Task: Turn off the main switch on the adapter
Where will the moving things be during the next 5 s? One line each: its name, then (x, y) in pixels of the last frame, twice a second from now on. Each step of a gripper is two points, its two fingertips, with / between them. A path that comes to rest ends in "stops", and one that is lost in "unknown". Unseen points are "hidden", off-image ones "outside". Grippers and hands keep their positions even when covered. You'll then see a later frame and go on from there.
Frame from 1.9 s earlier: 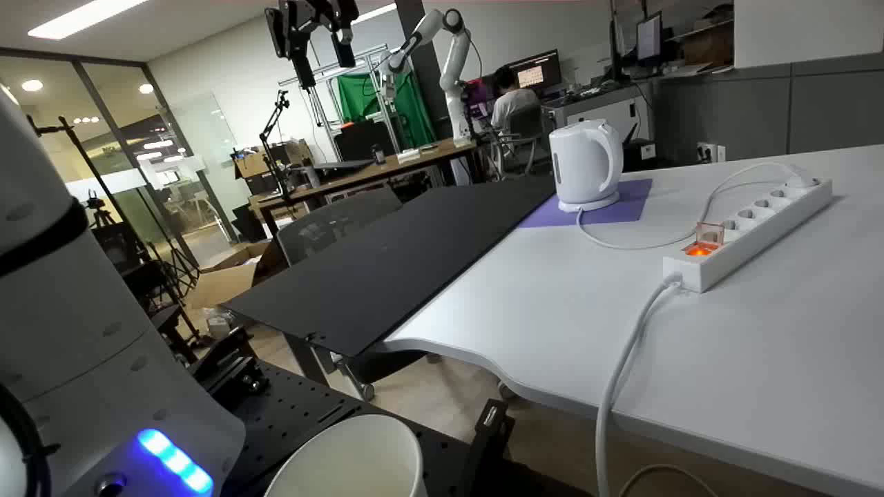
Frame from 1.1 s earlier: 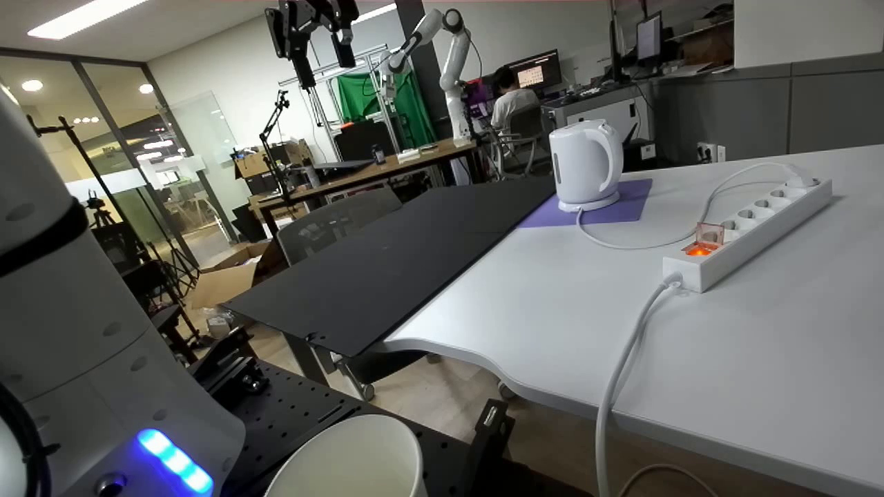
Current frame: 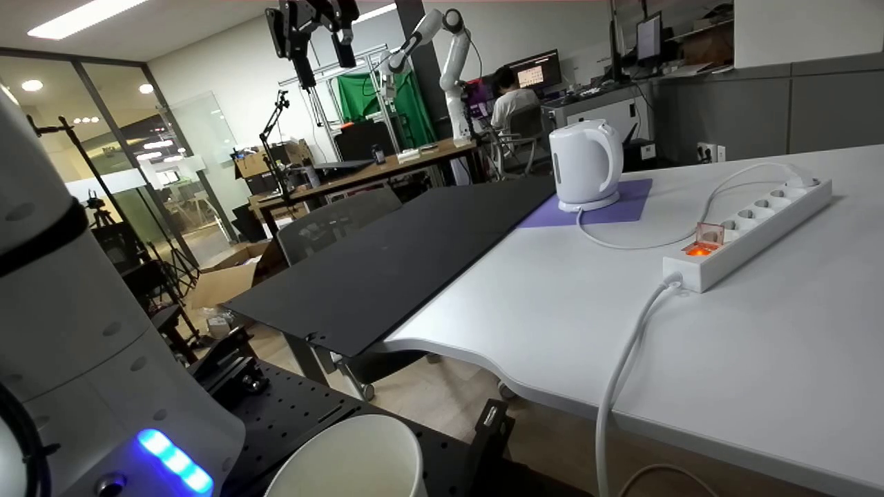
gripper: (351, 66)/(313, 84) (427, 54)/(385, 74) (536, 84)/(501, 96) (638, 80)/(628, 84) (673, 70)/(673, 70) (672, 74)/(671, 74) (673, 157)/(672, 157) (679, 221)/(678, 221) (683, 243)/(682, 242) (696, 244)/(695, 243) (701, 247)/(700, 247)

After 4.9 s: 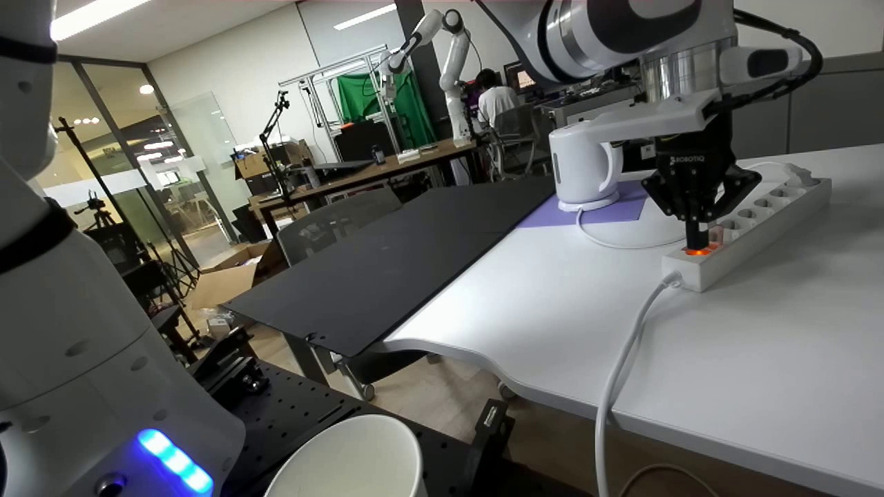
white power strip: (754, 231) (754, 231) (754, 231) (754, 231) (754, 231) (745, 231) (736, 232) stops
gripper: (701, 246)/(700, 246) (702, 248)/(701, 248) (707, 248)/(706, 248) (704, 249)/(703, 249) (699, 251)/(699, 251) (699, 251)/(698, 251) (687, 251)/(686, 251) (662, 249)/(662, 249) (669, 218)/(668, 218) (670, 163)/(669, 164) (627, 124)/(627, 124)

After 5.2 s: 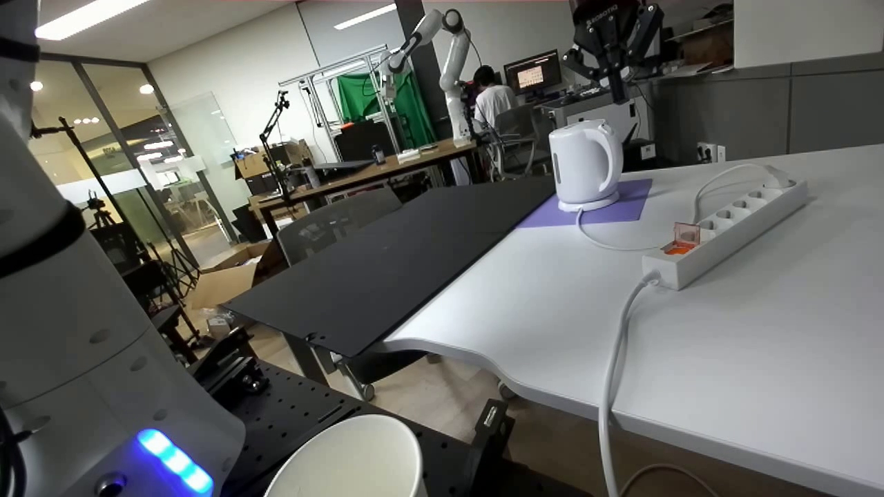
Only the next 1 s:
gripper: (624, 103)/(623, 103) (658, 58)/(623, 74) (673, 37)/(610, 65)

